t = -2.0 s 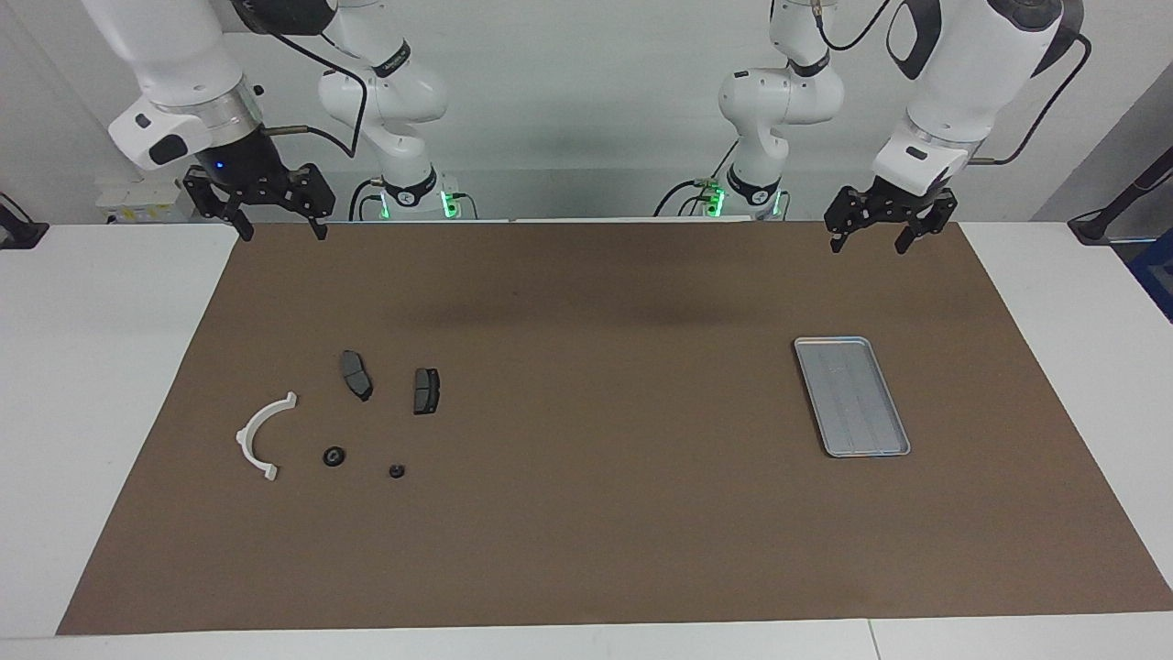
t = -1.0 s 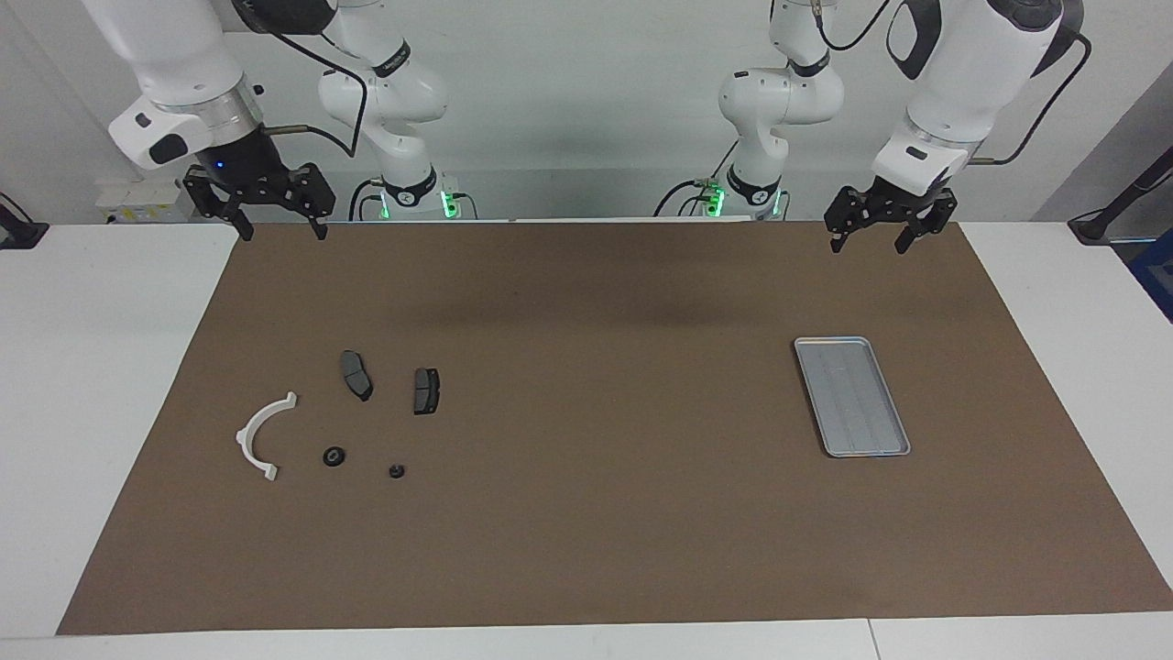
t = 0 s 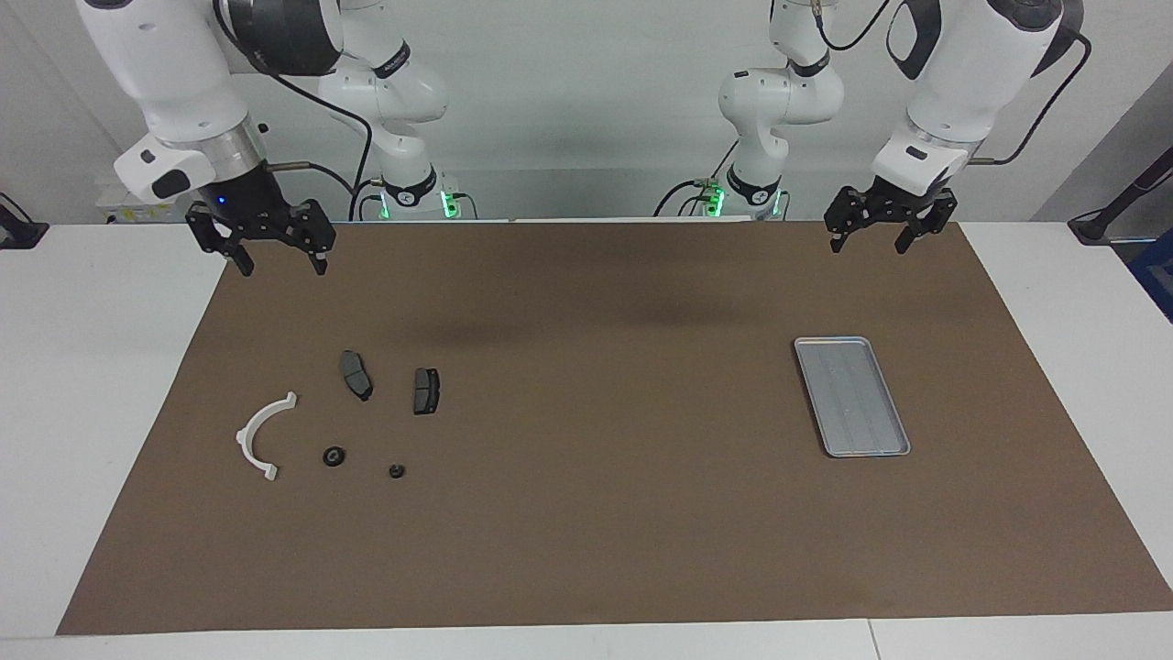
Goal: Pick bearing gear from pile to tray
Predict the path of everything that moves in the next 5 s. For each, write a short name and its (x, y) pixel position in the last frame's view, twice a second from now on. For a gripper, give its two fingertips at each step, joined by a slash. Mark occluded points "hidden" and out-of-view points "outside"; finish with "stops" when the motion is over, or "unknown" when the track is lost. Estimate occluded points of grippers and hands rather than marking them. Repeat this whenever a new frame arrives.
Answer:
larger black bearing gear: (334, 457) (334, 457) (334, 457) (334, 457) (334, 457) (334, 457) (334, 457) (334, 457) (325, 451) (341, 390) (427, 335)
robot's right gripper: (257, 300)/(322, 302) (282, 375)/(339, 386) (302, 421)/(352, 437) (308, 445)/(355, 463) (309, 449)/(351, 466) (310, 447)/(351, 464) (320, 452)/(344, 462) (323, 453)/(340, 460) (312, 446)/(330, 453) (320, 381)/(342, 387) (454, 311)/(473, 319)

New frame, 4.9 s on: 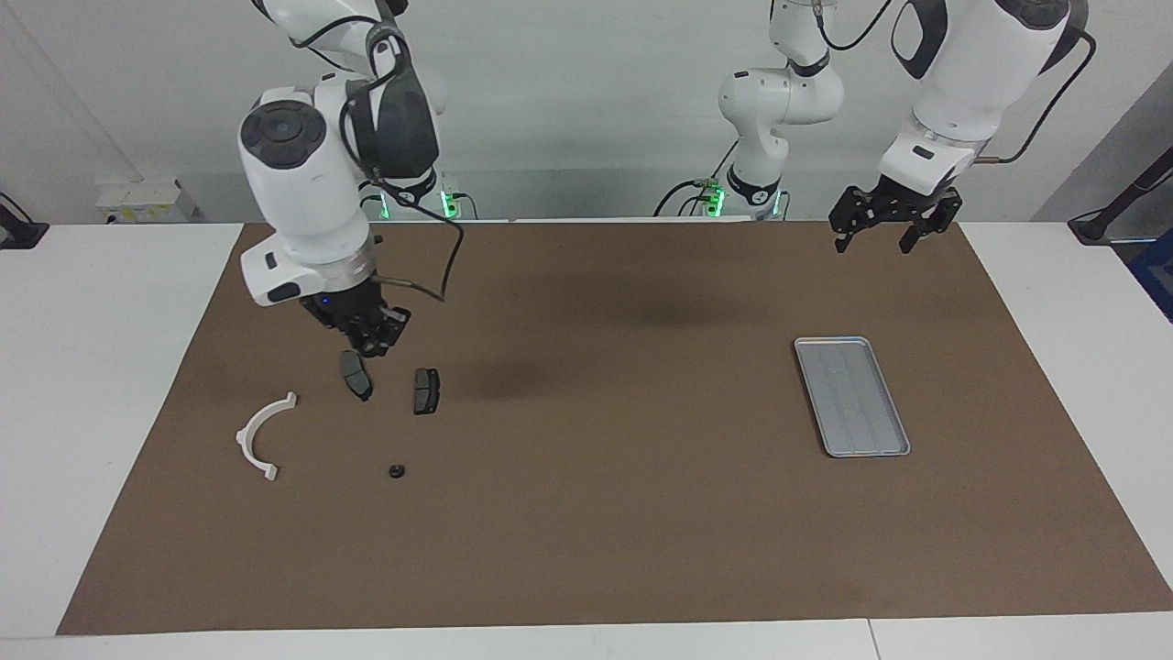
larger black bearing gear: (374, 350) (559, 297) (588, 321) (611, 342) (618, 351) stops
robot's left gripper: (850, 248)/(909, 247) (868, 252)/(926, 249) (867, 264)/(923, 260) (867, 277)/(922, 272) (856, 293)/(909, 288) (855, 295)/(908, 290) (844, 298)/(896, 290) (738, 331)/(785, 321) (632, 345)/(677, 333) (599, 347)/(644, 335) (598, 353)/(642, 341)
robot's right gripper: (403, 327)/(424, 335) (549, 291)/(567, 300) (588, 320)/(604, 328) (609, 342)/(624, 349) (611, 349)/(626, 356) (611, 353)/(626, 360) (596, 352)/(624, 367) (493, 358)/(541, 381) (351, 406)/(401, 426) (340, 434)/(389, 452) (359, 454)/(406, 472)

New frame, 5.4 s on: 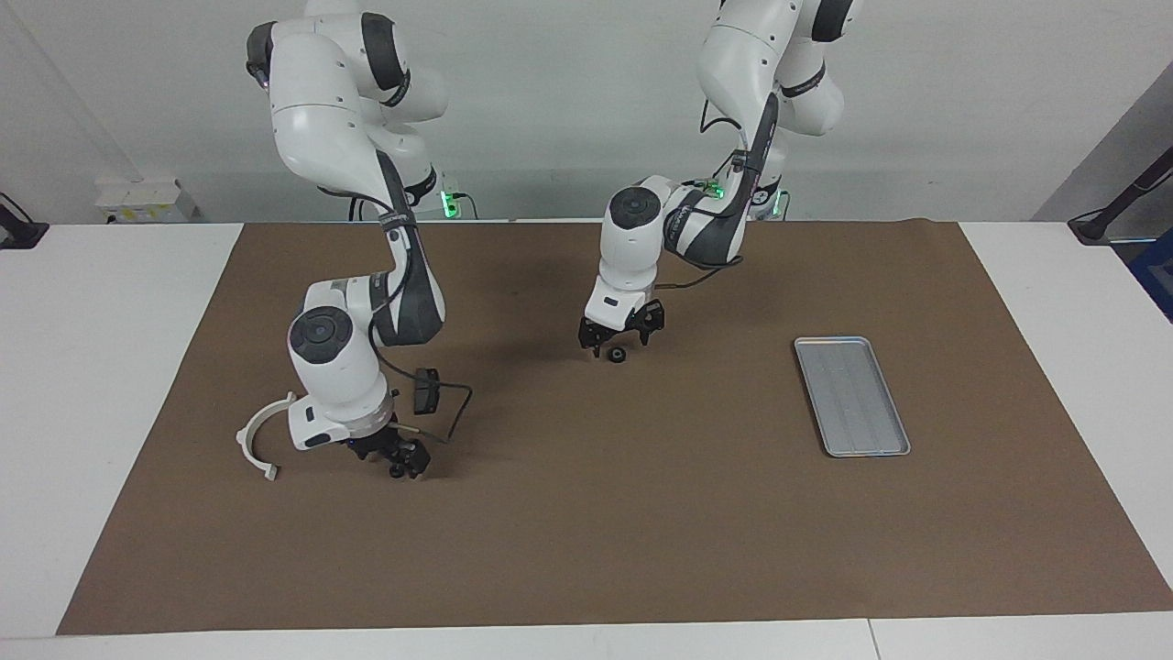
larger black bearing gear: (618, 354) (618, 354) (618, 354) (619, 355) (647, 357) (751, 356) (847, 354) (837, 358) stops
smaller black bearing gear: (396, 471) (396, 471) (396, 471) (396, 471) (398, 467) (444, 391) (488, 320) (560, 331) (603, 344) (620, 362) (622, 372)
robot's left gripper: (597, 356)/(640, 345) (599, 358)/(638, 347) (600, 360)/(635, 351) (609, 360)/(625, 356) (658, 362)/(676, 358) (827, 357)/(846, 358) (839, 356)/(857, 358) (828, 360)/(845, 362) (822, 358)/(851, 362) (812, 361)/(848, 365) (764, 367)/(804, 365)
robot's right gripper: (366, 457)/(413, 474) (372, 461)/(414, 477) (379, 466)/(408, 477) (386, 471)/(397, 475) (385, 470)/(397, 475) (370, 397)/(384, 402) (486, 314)/(500, 319) (577, 326)/(589, 332) (597, 342)/(607, 349) (617, 362)/(627, 369) (619, 374)/(628, 380)

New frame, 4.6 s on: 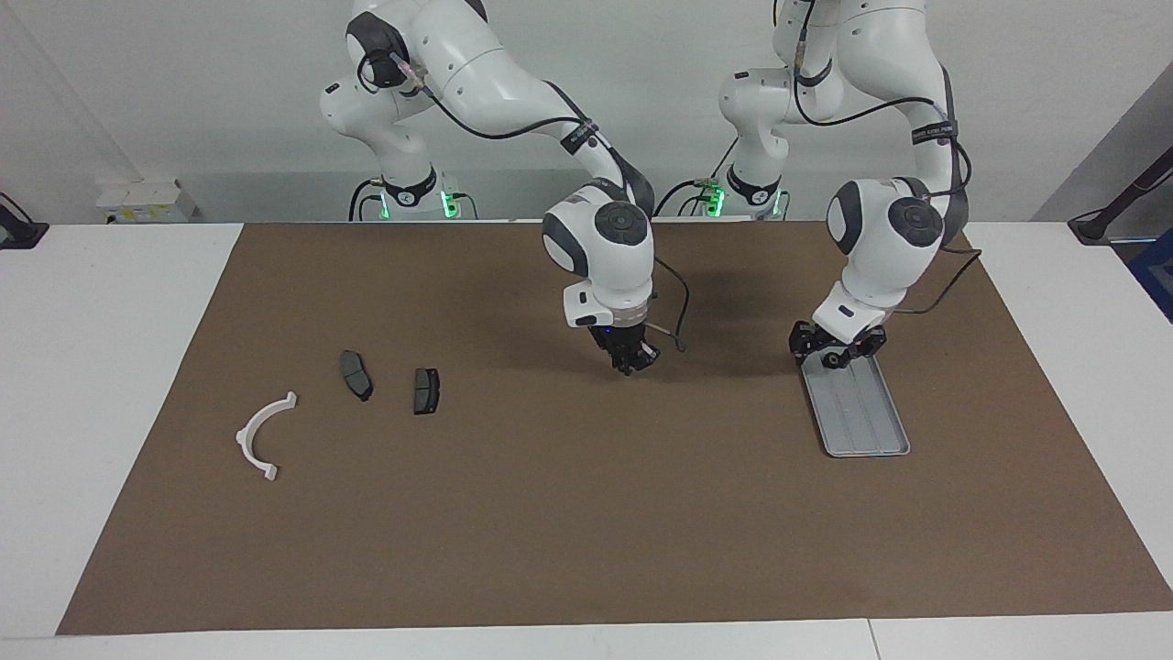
smaller black bearing gear: (625, 368) (621, 374) (621, 374) (621, 374) (621, 374) (621, 374) (623, 373) (686, 378) (741, 382) (883, 390) (867, 404)
robot's left gripper: (798, 364)/(838, 366) (764, 369)/(804, 366) (750, 371)/(789, 365) (657, 362)/(693, 353) (609, 374)/(645, 363) (615, 377)/(640, 369) (619, 375)/(630, 372) (661, 384)/(672, 381) (813, 388)/(825, 387) (885, 394)/(899, 394) (867, 411)/(880, 412)
robot's right gripper: (619, 368)/(628, 374) (617, 374)/(627, 380) (600, 364)/(636, 386) (534, 361)/(579, 387) (407, 365)/(467, 375) (326, 369)/(391, 371) (306, 364)/(374, 359) (276, 282)/(347, 277) (256, 229)/(327, 226) (255, 241)/(324, 239) (259, 241)/(329, 239)

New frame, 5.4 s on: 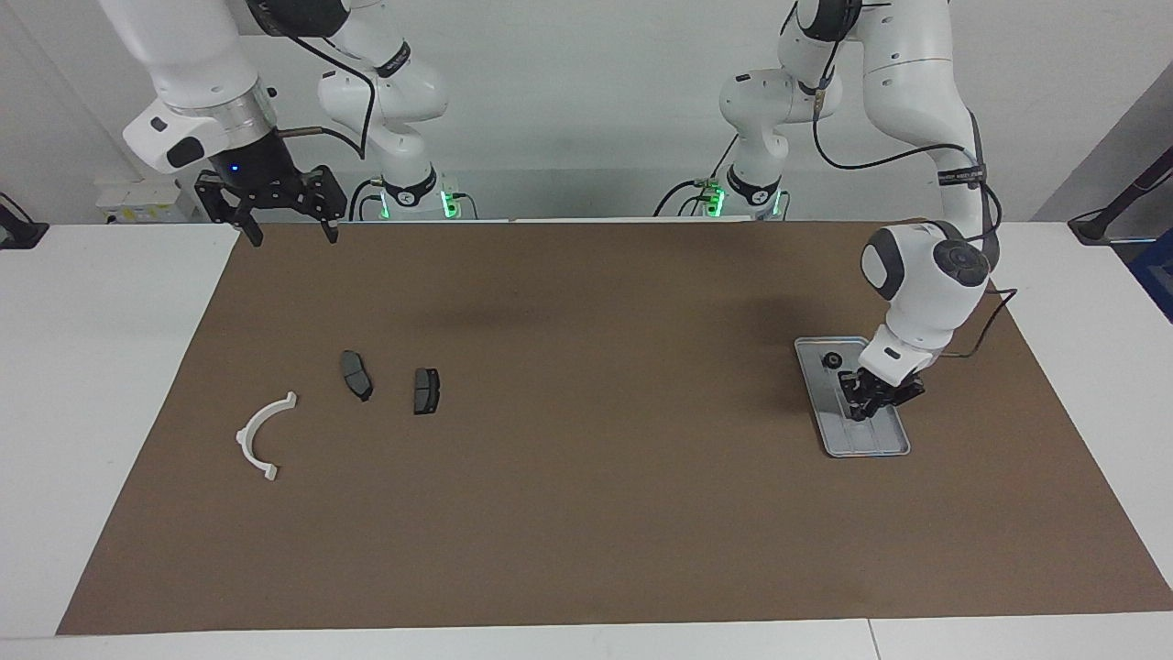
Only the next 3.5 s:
robot's left gripper: (858, 414)/(870, 414) (839, 411)/(880, 413) (861, 383)/(917, 383) (845, 299)/(904, 294) (859, 235)/(918, 229) (861, 232)/(919, 226) stops

